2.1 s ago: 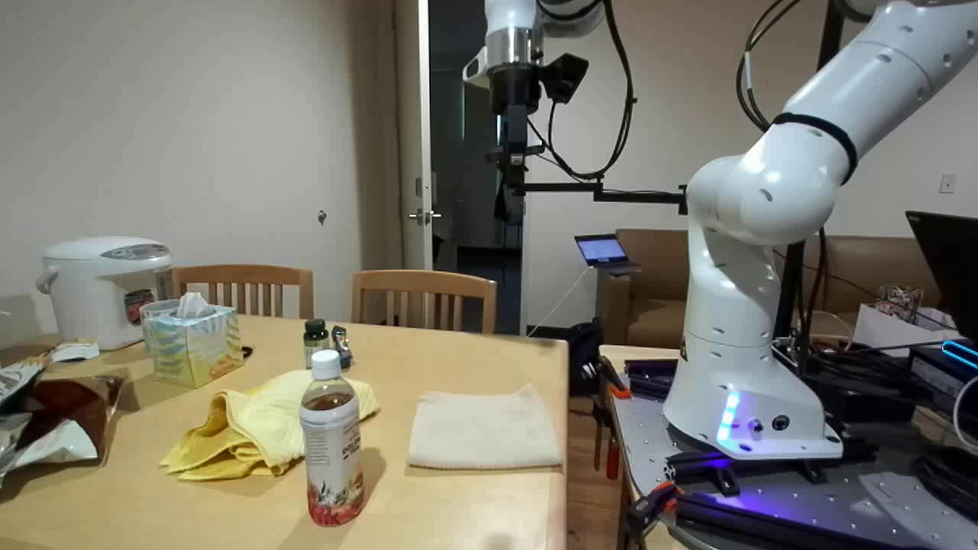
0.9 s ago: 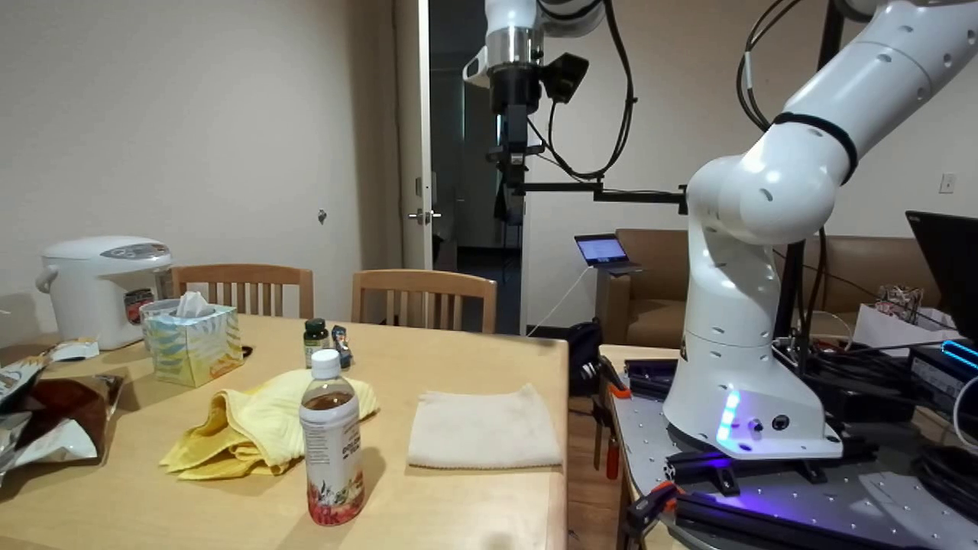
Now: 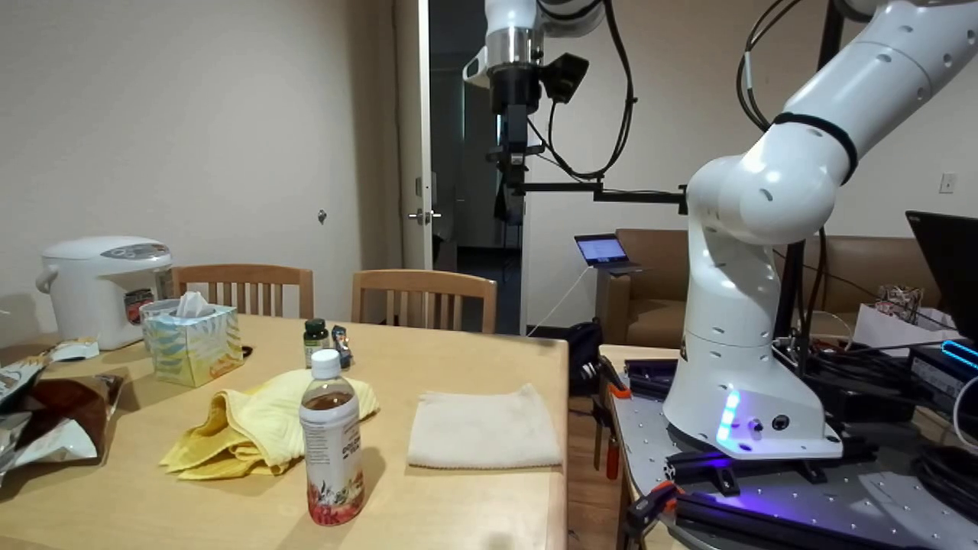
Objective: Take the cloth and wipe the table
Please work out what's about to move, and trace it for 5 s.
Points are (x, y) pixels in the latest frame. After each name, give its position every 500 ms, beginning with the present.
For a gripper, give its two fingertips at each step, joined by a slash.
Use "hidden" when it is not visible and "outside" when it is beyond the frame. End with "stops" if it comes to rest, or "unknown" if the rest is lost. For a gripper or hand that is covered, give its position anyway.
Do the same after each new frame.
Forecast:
gripper: (514, 189)/(516, 183) (514, 189)/(516, 183) (512, 189)/(514, 183) (481, 210)/(483, 204) (470, 251)/(473, 254) (430, 283)/(435, 296) (420, 339)/(422, 356) (433, 388)/(435, 411) (454, 401)/(461, 427) (457, 413)/(465, 442) (446, 422)/(448, 444)

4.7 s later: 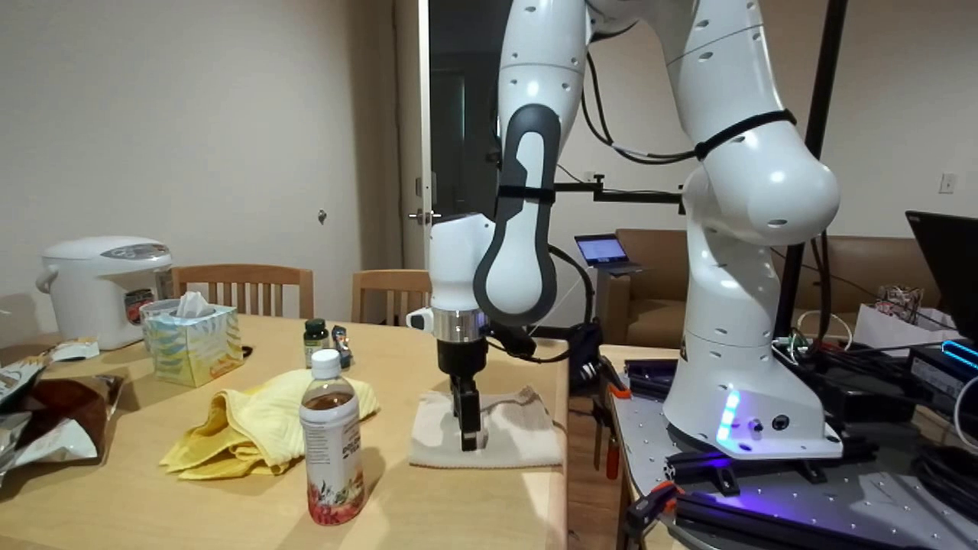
folded white cloth: (484, 428) (465, 429) (448, 430) (447, 425) (444, 409) (461, 379) (478, 349) (463, 359) (436, 385) (431, 389) (428, 389)
gripper: (461, 418)/(469, 448) (435, 422)/(435, 439) (418, 418)/(418, 420) (420, 415)/(420, 417) (417, 404)/(417, 405) (442, 377)/(441, 378) (467, 324)/(466, 325) (451, 327)/(450, 328) (417, 358)/(416, 359) (392, 368)/(391, 369) (402, 374)/(401, 375)

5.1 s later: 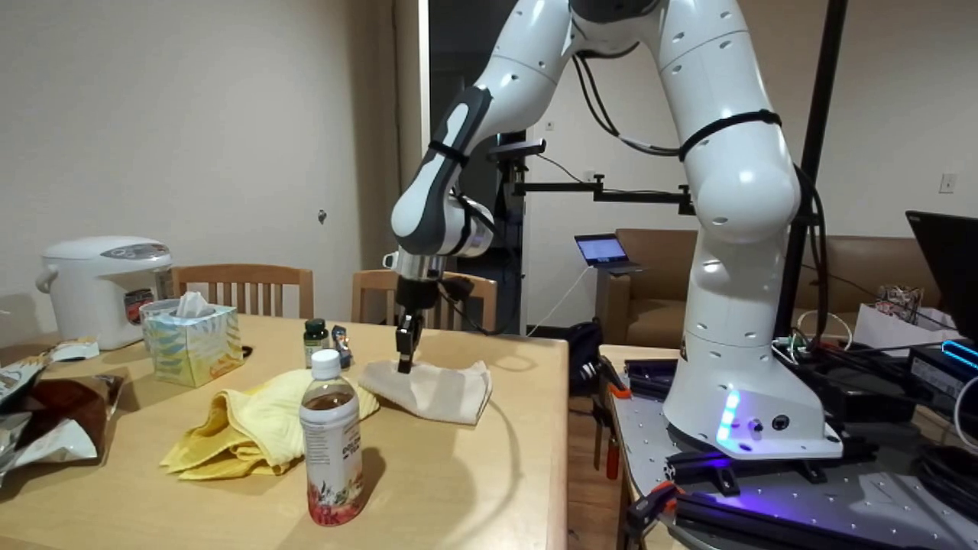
folded white cloth: (428, 390) (418, 394) (403, 396) (415, 394) (422, 393) (424, 392) (432, 386) (441, 373) (450, 360) (454, 354) (438, 364)
gripper: (404, 371)/(404, 372) (394, 378)/(394, 379) (380, 373)/(379, 374) (399, 379)/(399, 380) (399, 379)/(398, 379) (402, 381)/(401, 382) (401, 383)/(400, 384) (414, 366)/(413, 367) (433, 350)/(432, 351) (436, 347)/(435, 348) (416, 360)/(415, 361)

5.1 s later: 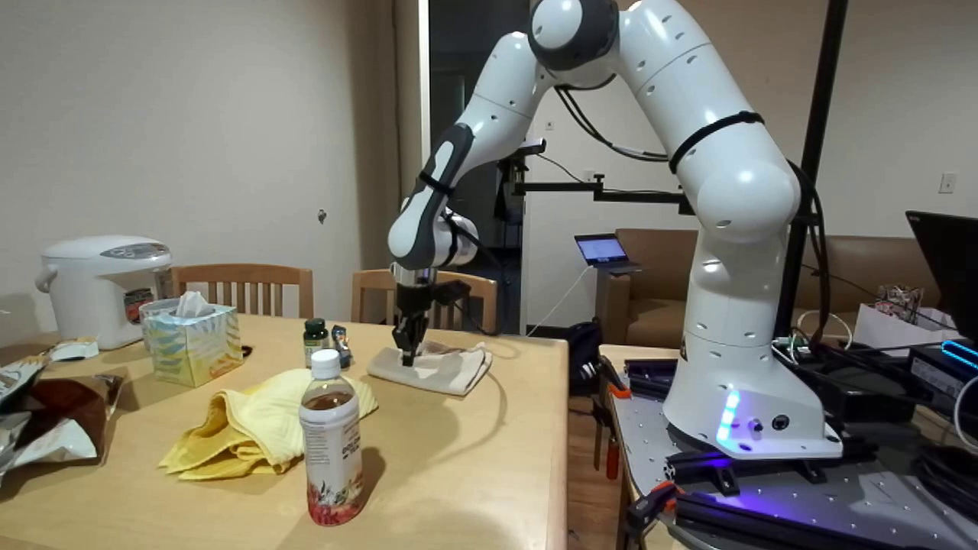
folded white cloth: (432, 367) (420, 382) (419, 388) (455, 372) (479, 361) (496, 352) (488, 360) (469, 380) (465, 388) (478, 382) (490, 377)
gripper: (410, 365)/(409, 366) (394, 381)/(392, 382) (392, 386)/(390, 386) (427, 370)/(426, 371) (475, 349)/(475, 350) (476, 349)/(475, 350) (466, 357)/(466, 359) (447, 379)/(447, 380) (422, 403)/(421, 404) (422, 404)/(421, 405) (453, 380)/(452, 380)

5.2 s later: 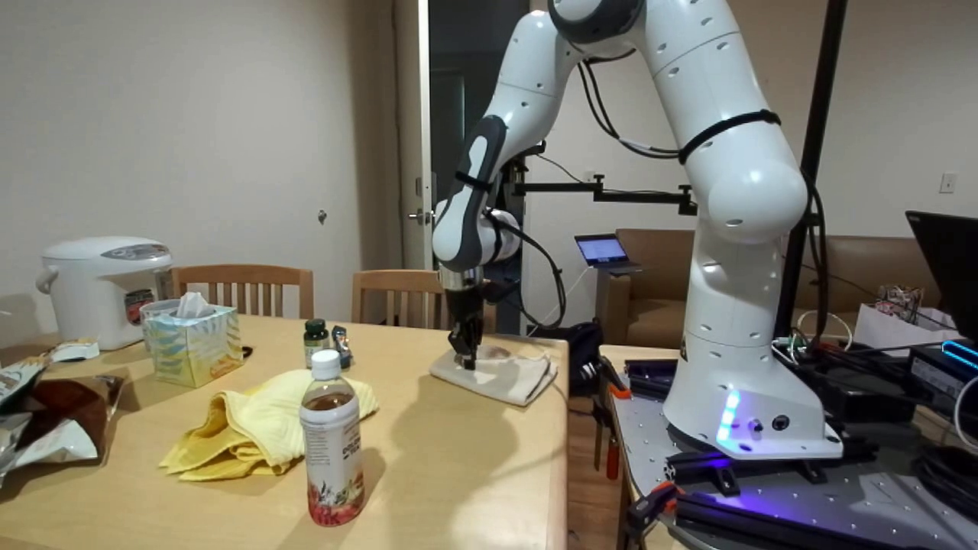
folded white cloth: (495, 374) (504, 367) (484, 376) (468, 387) (460, 396) (471, 397) (496, 386) (511, 376) stops
gripper: (472, 368)/(471, 369) (482, 362)/(481, 363) (462, 373)/(461, 374) (436, 393)/(435, 395) (432, 399)/(431, 400) (440, 396)/(439, 397) (473, 378)/(472, 379) (490, 369)/(489, 370) (489, 369)/(488, 369) (492, 377)/(484, 381) (491, 367)/(477, 379)

